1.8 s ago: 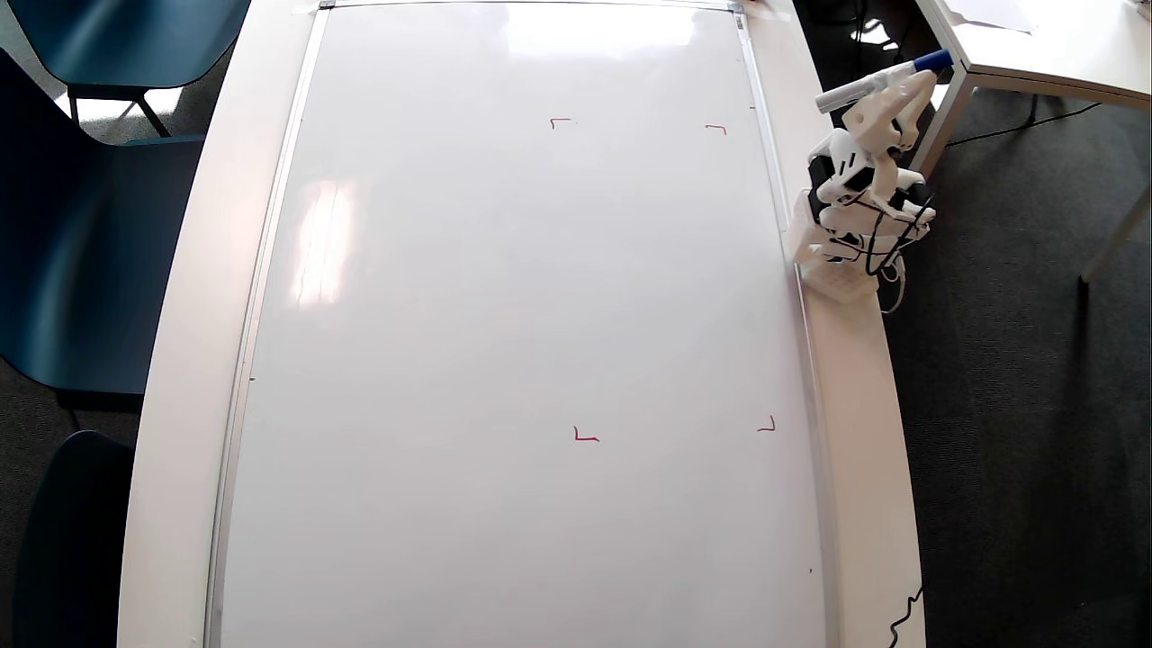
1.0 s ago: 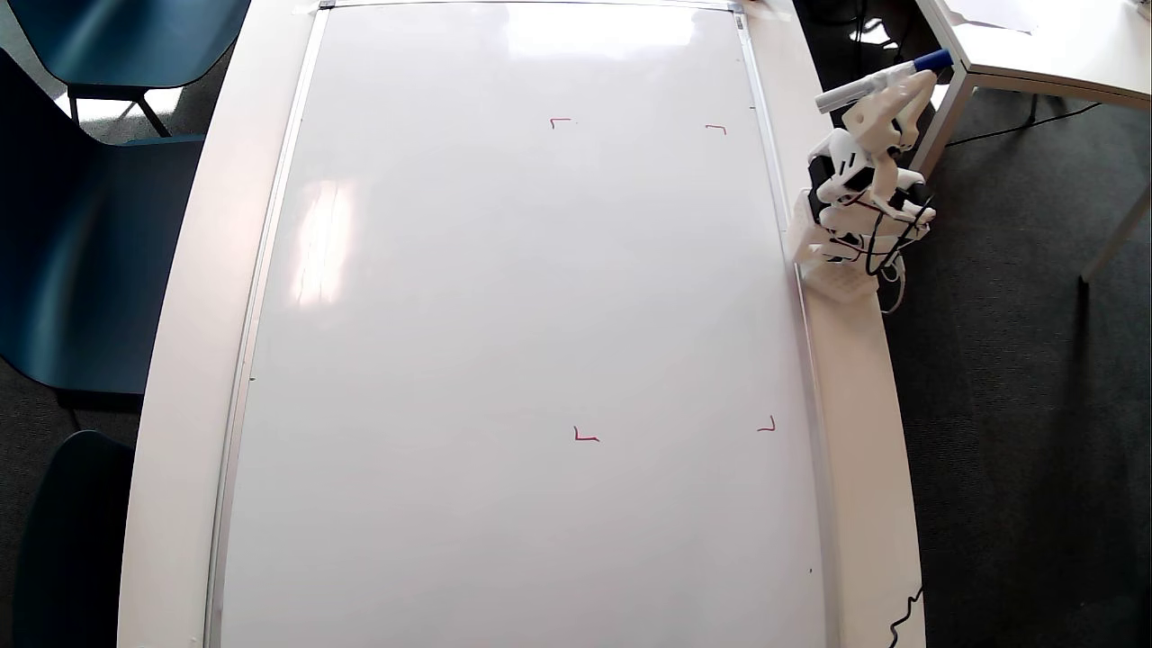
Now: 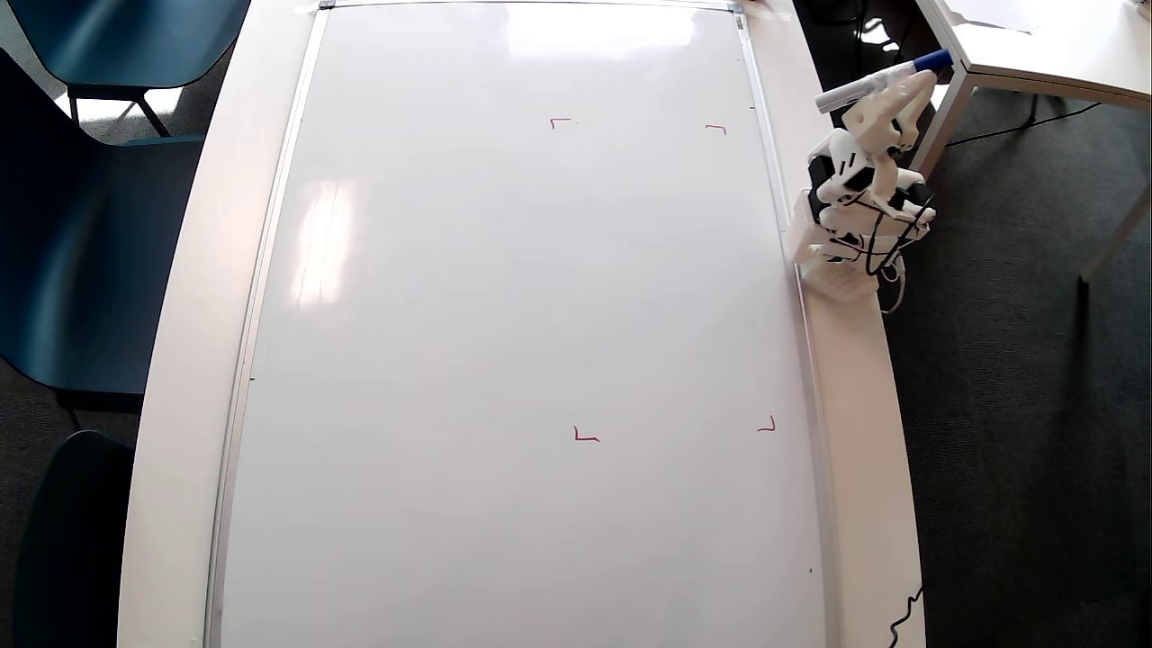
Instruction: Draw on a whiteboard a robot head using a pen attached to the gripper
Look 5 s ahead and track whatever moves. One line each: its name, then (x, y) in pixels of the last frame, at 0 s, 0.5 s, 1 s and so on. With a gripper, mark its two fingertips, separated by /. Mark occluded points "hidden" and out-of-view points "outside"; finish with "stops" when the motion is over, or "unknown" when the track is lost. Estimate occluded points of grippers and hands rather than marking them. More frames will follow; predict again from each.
white marker pen: (882, 81) (882, 81) (882, 81) (882, 81) (882, 81) (882, 81) (846, 79) (757, 75) (668, 70) (642, 90) (660, 126)
gripper: (943, 74)/(943, 73) (943, 74)/(943, 73) (943, 74)/(943, 73) (943, 74)/(943, 73) (943, 74)/(943, 73) (943, 74)/(943, 73) (944, 74)/(943, 73) (910, 61)/(910, 60) (710, 38)/(710, 37) (632, 146)/(632, 145) (648, 172)/(648, 171)

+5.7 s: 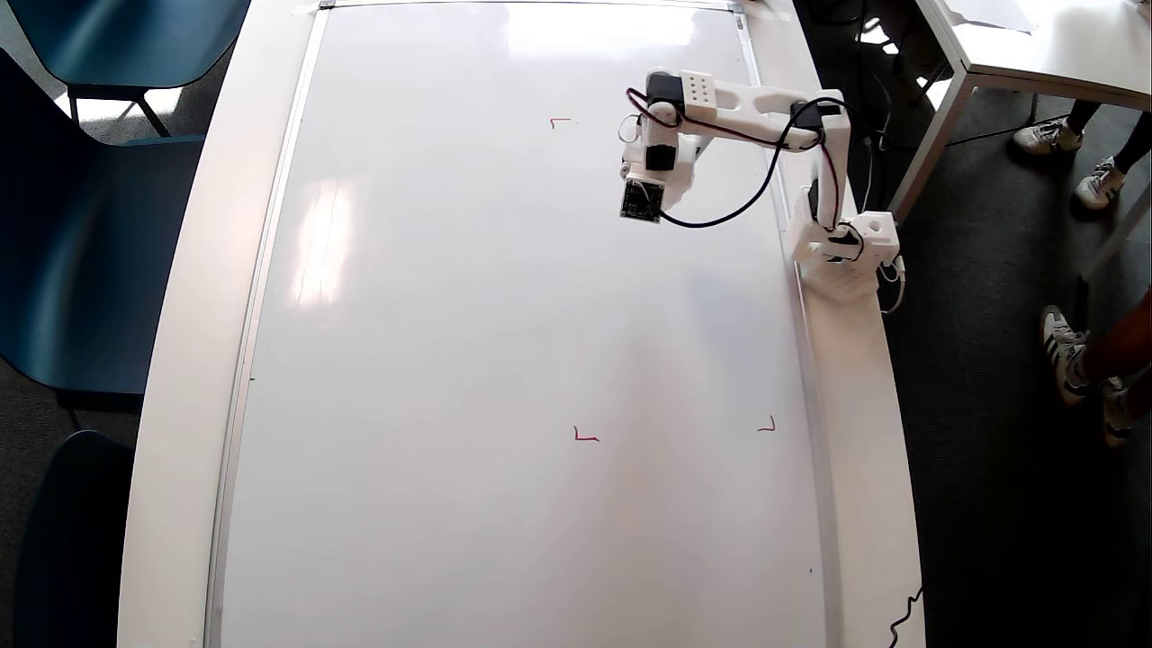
white marker pen: (684, 176) (668, 215) (644, 227) (634, 231) (640, 232) (656, 228) (680, 219) (705, 218) (715, 214) (719, 197) (722, 180)
gripper: (647, 217)/(647, 216) (640, 260)/(640, 259) (611, 273)/(610, 272) (603, 277)/(603, 276) (613, 280)/(613, 279) (632, 279)/(632, 278) (659, 268)/(659, 267) (683, 266)/(683, 266) (689, 266)/(688, 266) (698, 249)/(697, 248) (690, 224)/(690, 223)

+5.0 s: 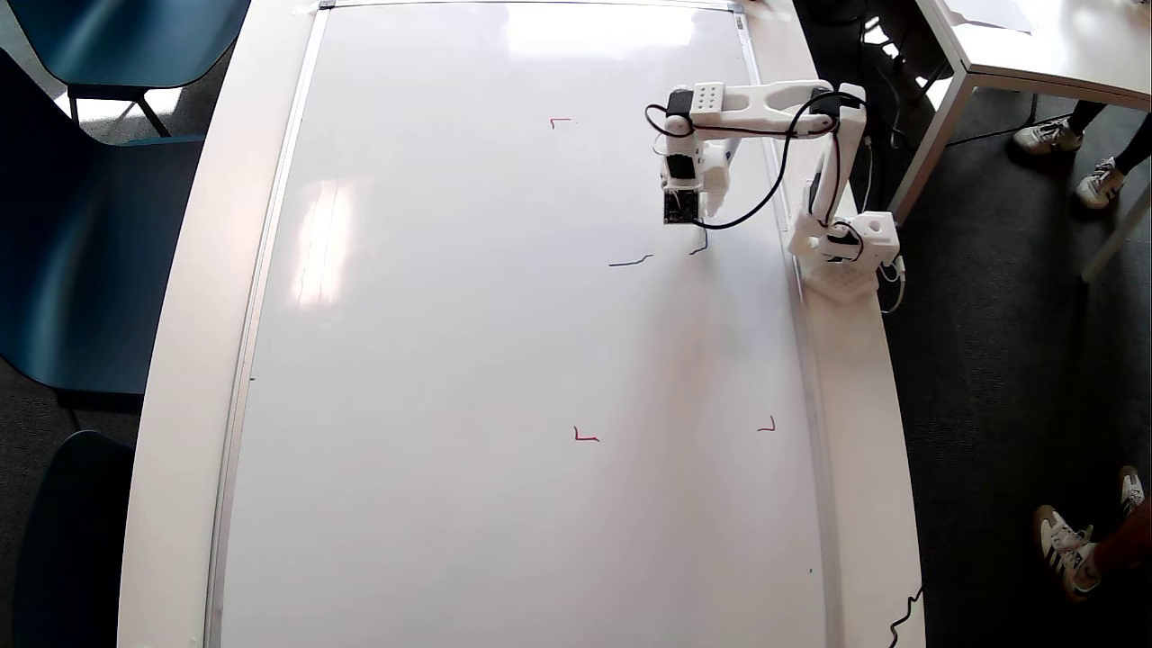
white marker pen: (722, 180) (713, 149) (709, 119) (702, 113) (680, 110) (661, 115) (640, 120) (620, 136) (610, 160) (611, 187) (613, 212)
gripper: (690, 224)/(690, 223) (679, 193)/(679, 192) (677, 158)/(678, 157) (671, 153)/(671, 153) (646, 148)/(646, 147) (624, 156)/(624, 155) (600, 156)/(600, 155) (581, 175)/(581, 174) (579, 209)/(579, 208) (581, 239)/(581, 238) (582, 264)/(582, 263)

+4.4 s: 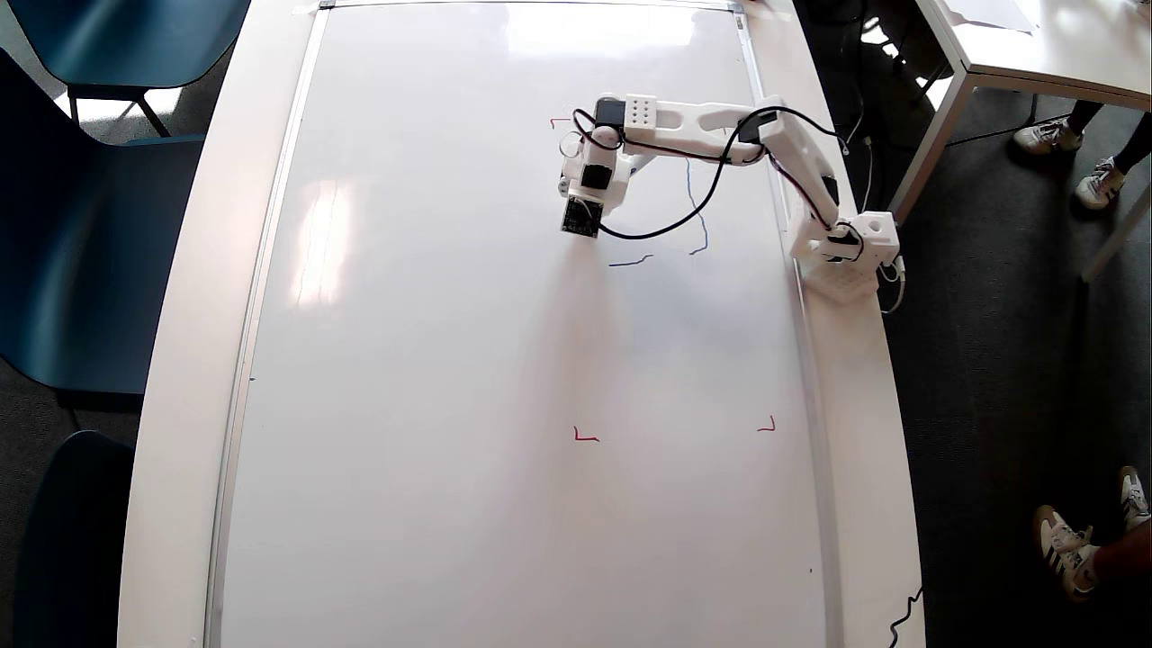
white marker pen: (610, 182) (612, 209) (619, 227) (635, 230) (650, 227) (650, 218) (651, 215) (651, 212) (657, 206) (666, 199) (667, 192)
gripper: (581, 231)/(581, 231) (581, 261)/(581, 260) (591, 277)/(591, 276) (602, 280)/(601, 279) (619, 277)/(619, 276) (621, 270)/(621, 269) (617, 252)/(617, 251) (619, 255)/(619, 254) (628, 256)/(628, 255) (645, 246)/(645, 245) (642, 231)/(642, 231)

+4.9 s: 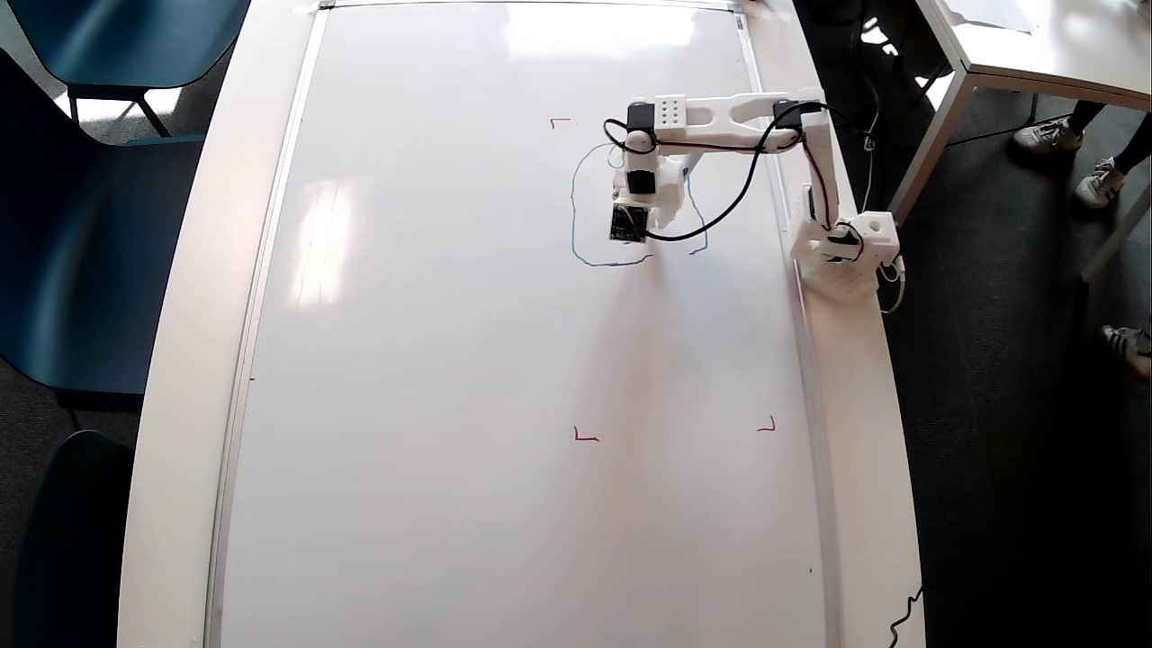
white marker pen: (670, 193) (659, 187) (644, 194) (646, 206) (649, 210) (647, 185) (653, 145) (656, 137) (652, 151) (649, 159) (644, 160)
gripper: (645, 235)/(645, 234) (629, 229)/(629, 228) (614, 240)/(614, 239) (617, 261)/(617, 261) (626, 259)/(626, 258) (610, 233)/(610, 232) (619, 177)/(619, 176) (631, 163)/(632, 163) (625, 188)/(625, 187) (624, 203)/(624, 202) (614, 202)/(614, 201)

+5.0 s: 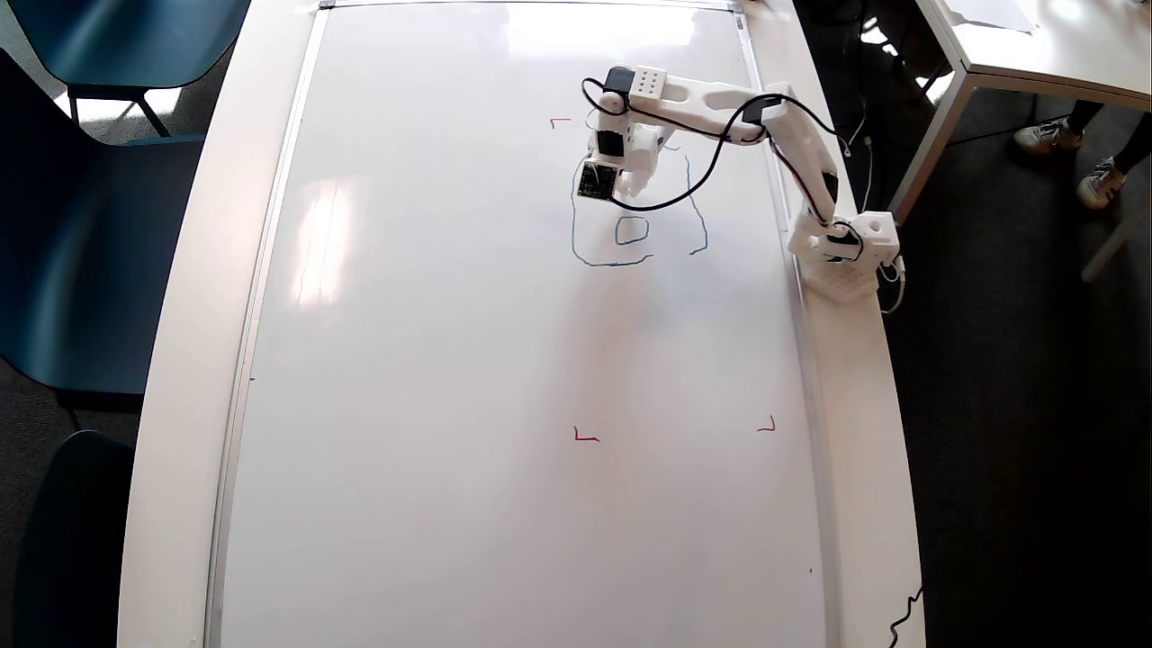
white marker pen: (644, 160) (639, 153) (650, 155) (660, 156) (667, 156) (673, 155) (686, 158) (694, 168) (680, 177) stops
gripper: (614, 202)/(614, 201) (606, 193)/(606, 192) (620, 185)/(620, 185) (635, 192)/(635, 191) (625, 200)/(625, 199) (616, 195)/(616, 194) (669, 201)/(669, 200) (670, 210)/(670, 209) (660, 217)/(660, 216) (651, 219)/(651, 218) (652, 208)/(652, 207)

